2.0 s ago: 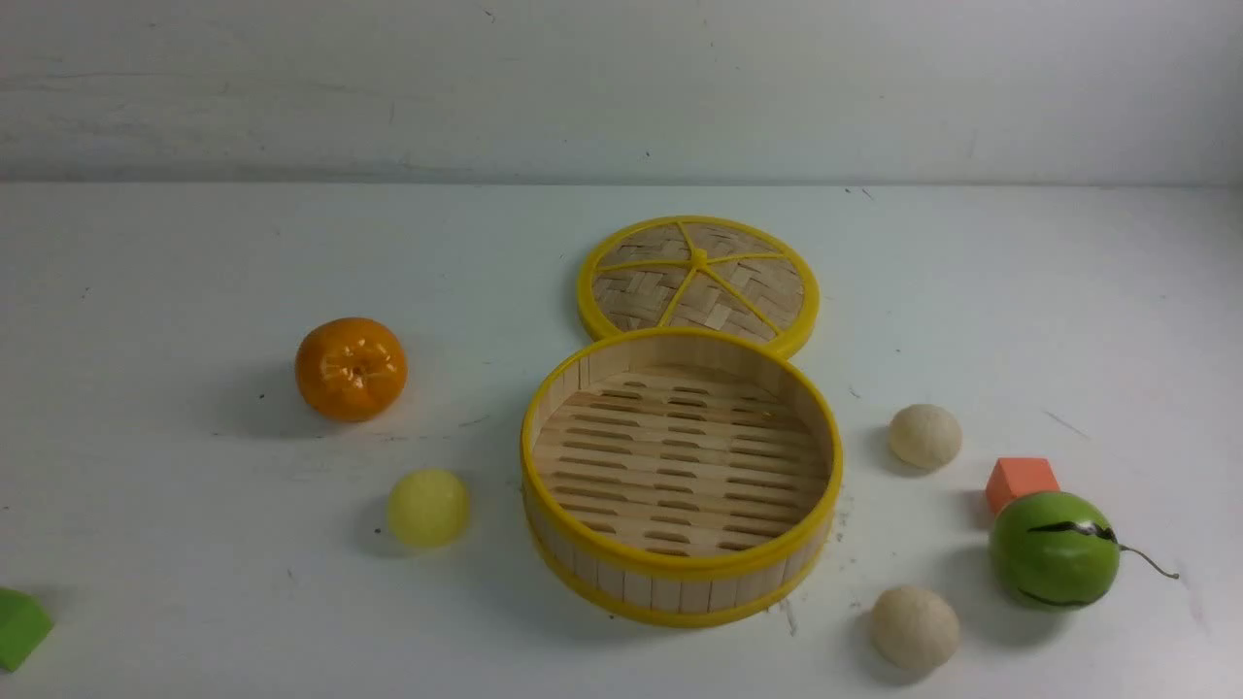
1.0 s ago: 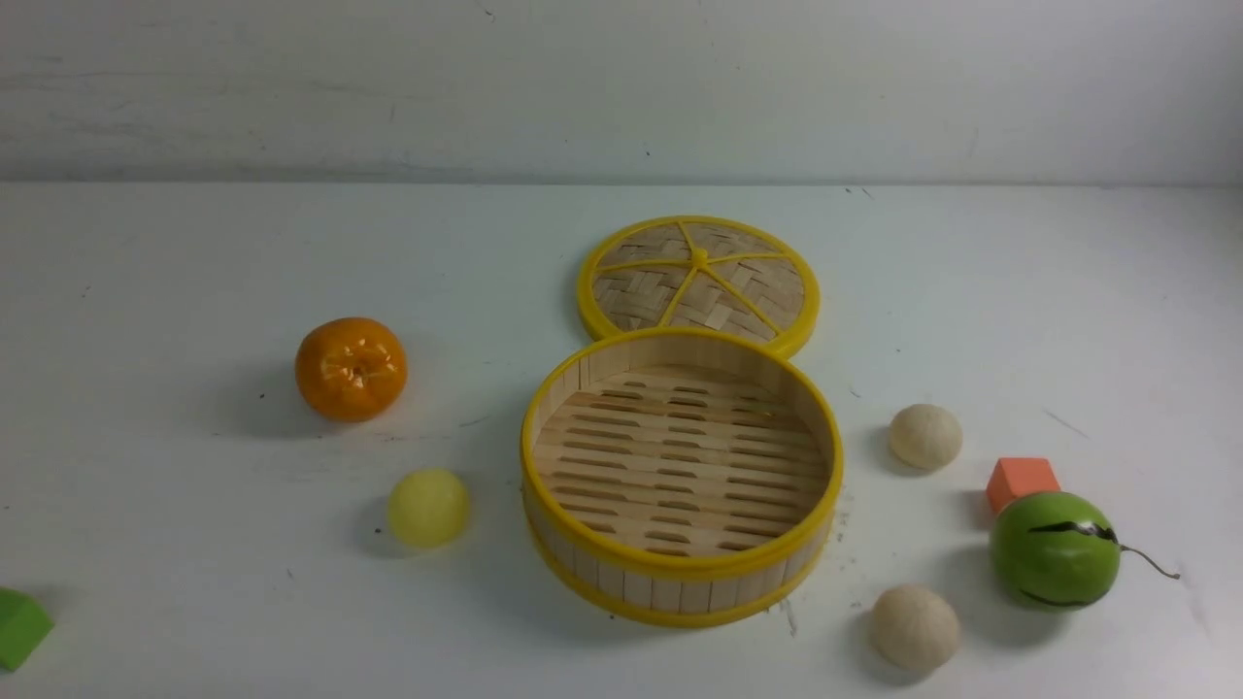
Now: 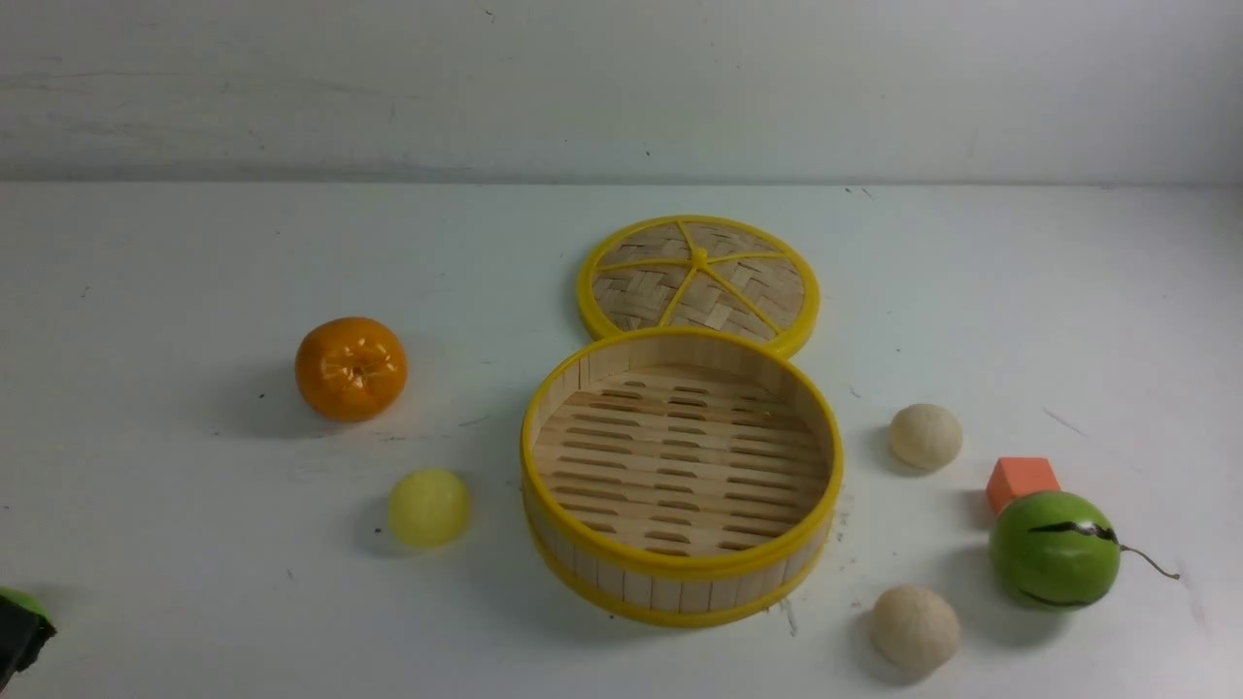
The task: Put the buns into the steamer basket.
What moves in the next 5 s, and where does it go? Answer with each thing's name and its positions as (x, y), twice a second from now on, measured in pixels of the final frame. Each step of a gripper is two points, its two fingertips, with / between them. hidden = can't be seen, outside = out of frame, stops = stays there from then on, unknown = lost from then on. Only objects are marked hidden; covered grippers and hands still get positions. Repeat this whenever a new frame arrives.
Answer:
yellow bun: (427, 507) (427, 507) (427, 507) (427, 507) (427, 507) (427, 507) (427, 507) (427, 507) (427, 510) (402, 469) (541, 436)
robot's left gripper: outside outside (401, 601)/(401, 601) (422, 485)/(423, 485) (418, 468)/(457, 482) (433, 469)/(466, 481) (436, 469)/(468, 481) (437, 467)/(467, 480) (437, 479)/(463, 490) (425, 464)/(425, 464) (617, 357)/(617, 357)

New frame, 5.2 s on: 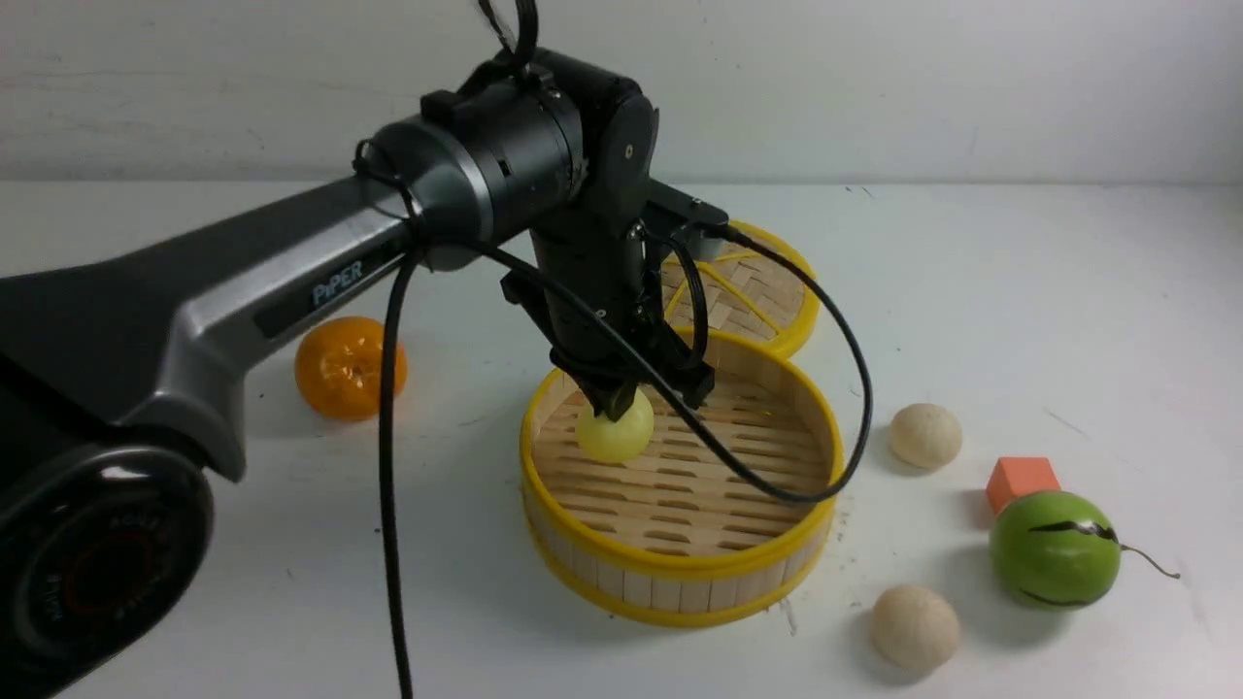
robot's left gripper: (644, 396)/(644, 396) (630, 405)/(649, 416) (600, 348)/(667, 372) (440, 287)/(440, 287) (95, 607)/(95, 607) outside outside stops
robot's right gripper: outside outside outside outside (1204, 690)/outside (948, 639)/(991, 625) (902, 631)/(946, 618) (887, 630)/(930, 619) (891, 630)/(934, 620) (881, 616)/(924, 606) (890, 616)/(933, 608)

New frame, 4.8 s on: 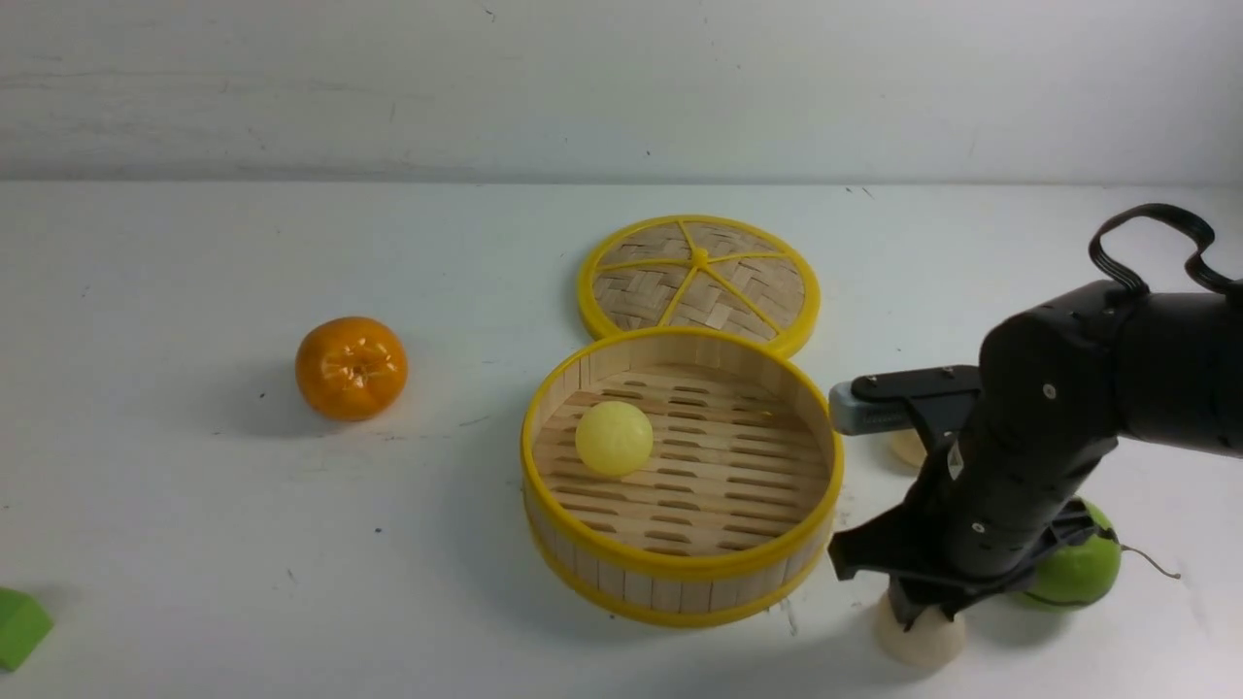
white bun: (919, 625) (920, 621) (948, 581) (787, 475) (718, 437) (711, 443) stops
white bun: (925, 437) (925, 437) (925, 437) (925, 437) (925, 437) (925, 437) (925, 437) (925, 437) (925, 437) (917, 428) (880, 384)
robot's right gripper: (891, 614)/(934, 606) (897, 617)/(926, 611) (938, 579)/(942, 578) (756, 413)/(760, 412) (717, 432)/(727, 428) (721, 398)/(797, 379) (944, 368)/(1024, 359) (902, 419)/(968, 413) (901, 426)/(949, 422) (916, 425)/(939, 423) (933, 372)/(938, 371)

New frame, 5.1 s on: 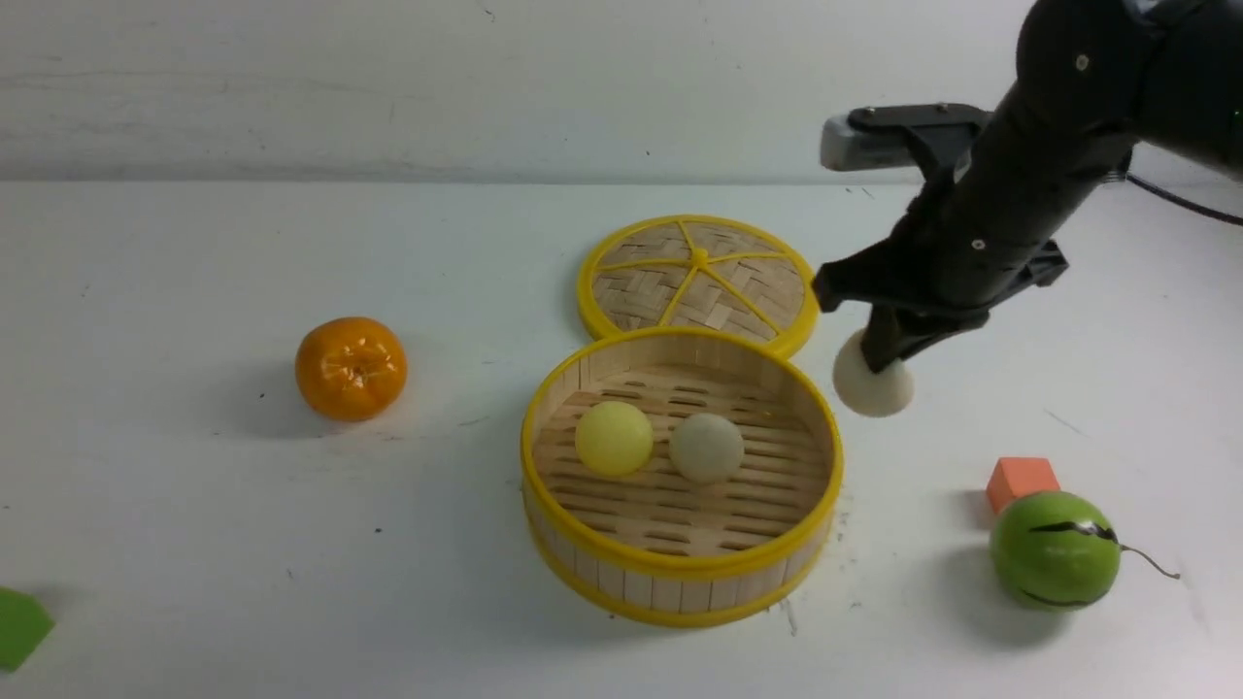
white bun: (872, 375) (701, 466) (689, 489) (681, 504) stops
robot's right gripper: (879, 359)/(884, 358) (697, 447)/(702, 446) (664, 479)/(672, 476) (648, 488)/(705, 472) (755, 401)/(798, 387) (1137, 525)/(1140, 524) outside outside outside outside outside

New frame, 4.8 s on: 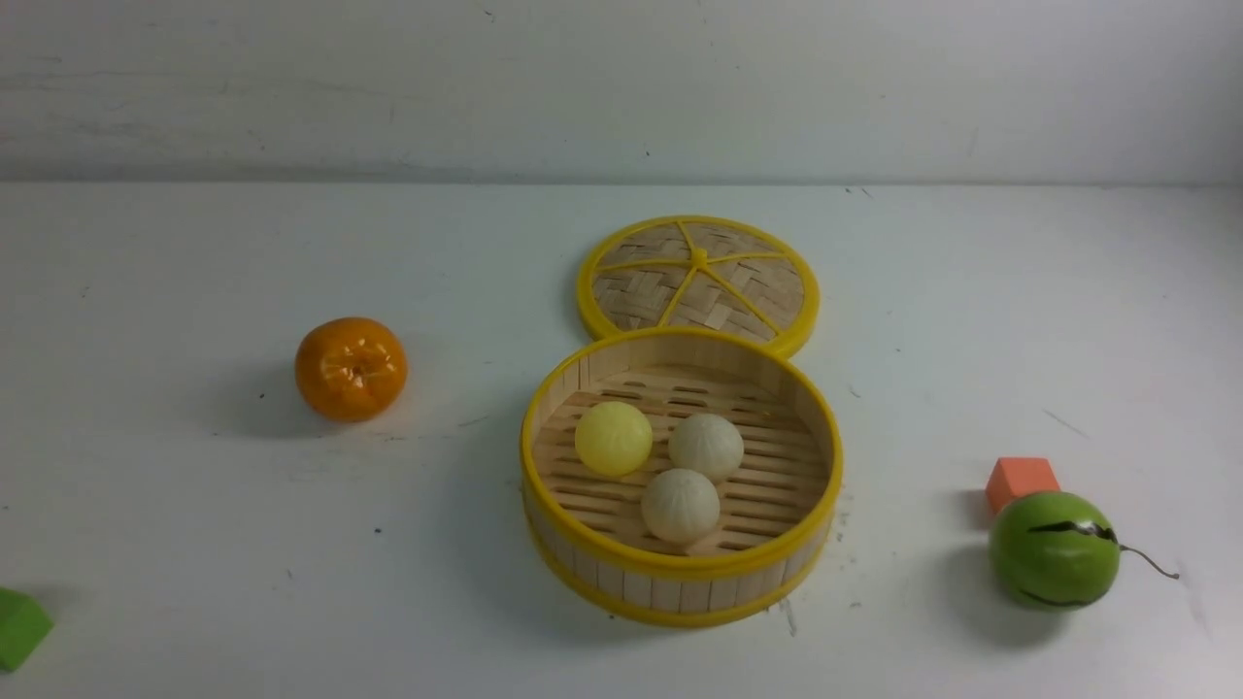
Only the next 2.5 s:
robot's left gripper: outside (37, 657)/(58, 660) outside outside outside outside

